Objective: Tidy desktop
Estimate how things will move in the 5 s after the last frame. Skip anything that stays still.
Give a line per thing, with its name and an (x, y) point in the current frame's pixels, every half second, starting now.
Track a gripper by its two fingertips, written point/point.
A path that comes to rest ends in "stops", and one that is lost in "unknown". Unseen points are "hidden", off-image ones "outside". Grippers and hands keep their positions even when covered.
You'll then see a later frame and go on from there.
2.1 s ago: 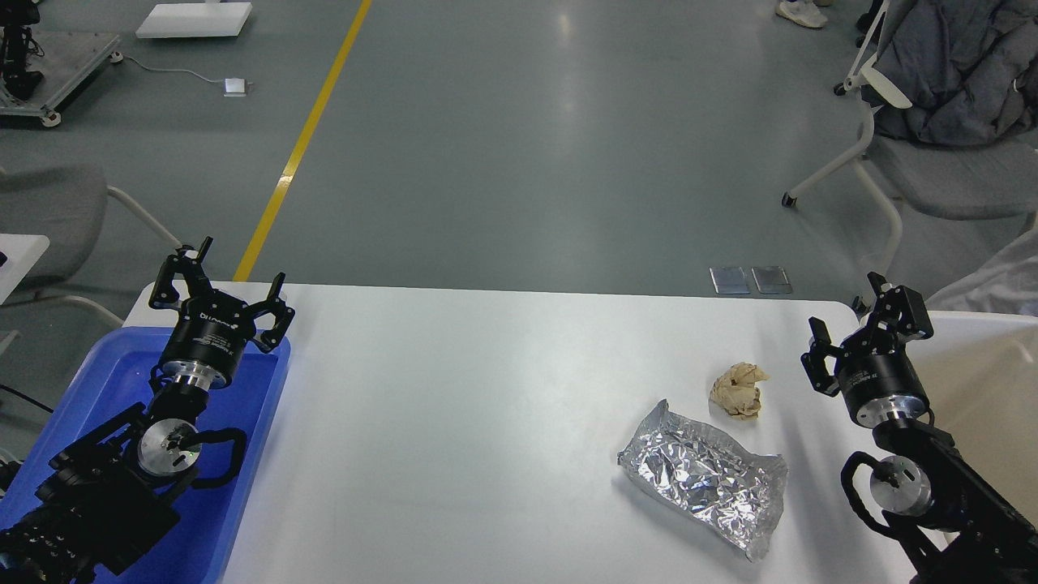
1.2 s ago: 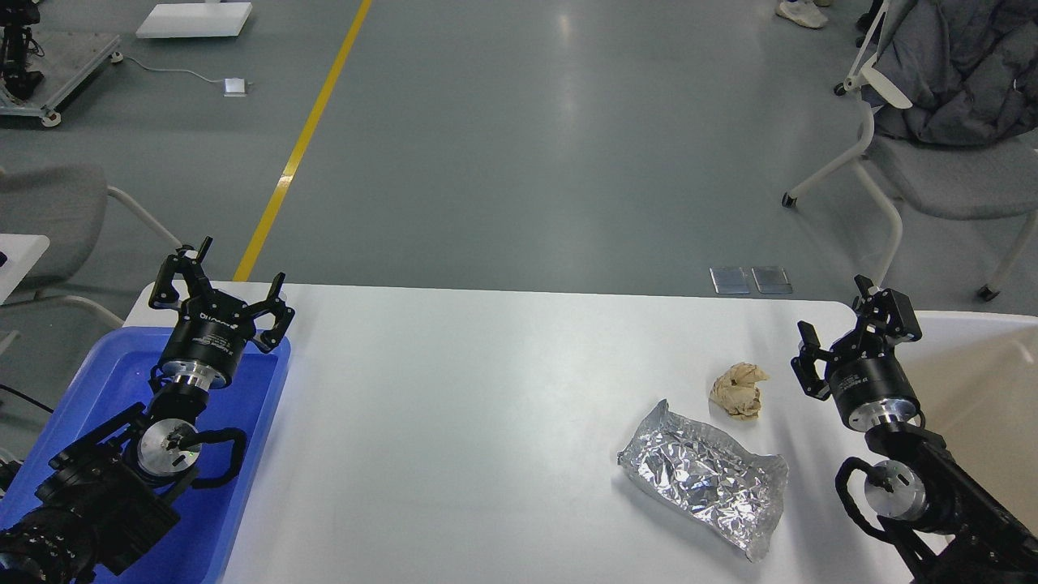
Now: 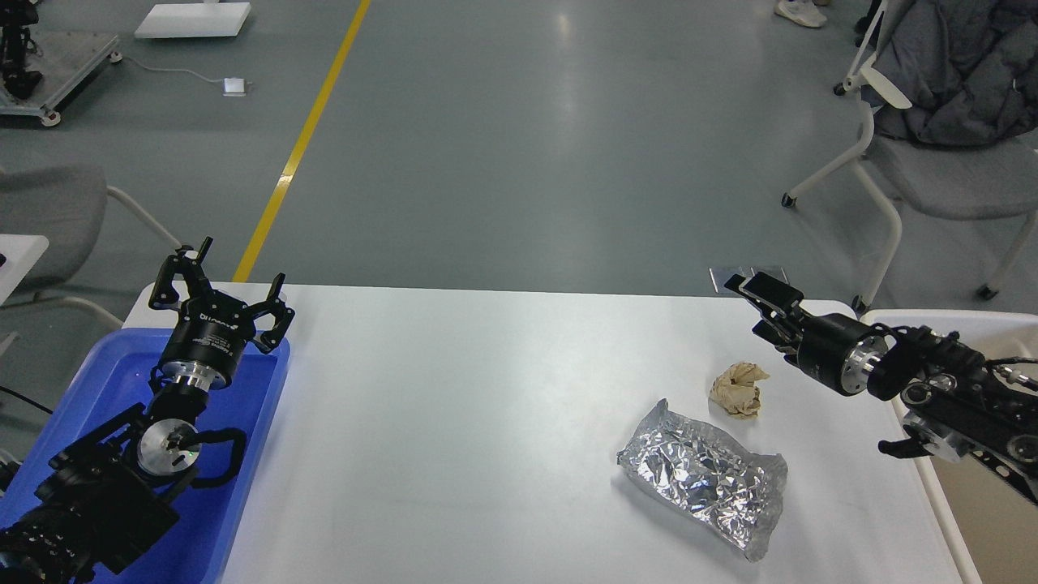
crumpled aluminum foil tray: (704, 479) (704, 479) (704, 479) (704, 479) (704, 479) (706, 480) (711, 484) (714, 484) (743, 427) (775, 366) (817, 329)
robot's right gripper: (739, 264)/(757, 309) (716, 349)/(760, 359) (741, 450)/(790, 444) (757, 475)/(810, 474) (746, 462)/(797, 472) (743, 466)/(790, 477) (764, 479)/(764, 479) (767, 477)/(767, 477) (797, 420)/(797, 420) (839, 341)/(839, 341) (869, 308)/(869, 308)

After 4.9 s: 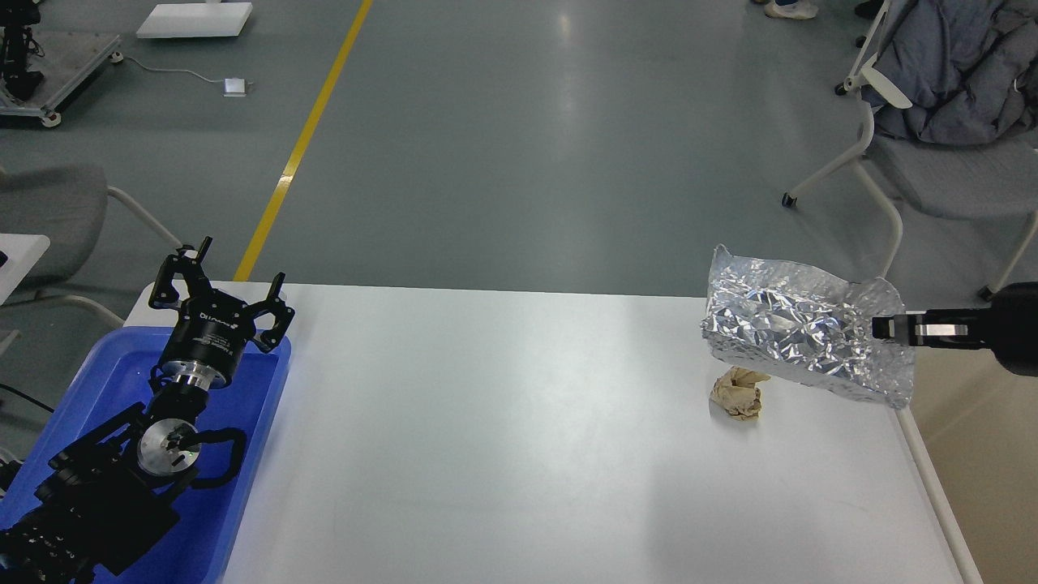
crumpled aluminum foil tray: (806, 326) (889, 346) (969, 369) (1001, 413) (1018, 421) (1005, 445) (957, 519) hidden hidden hidden hidden
robot's right gripper: (856, 311)/(856, 311) (969, 335)/(969, 335) outside outside outside outside outside outside outside (969, 283)/(936, 338) (891, 218)/(836, 261)

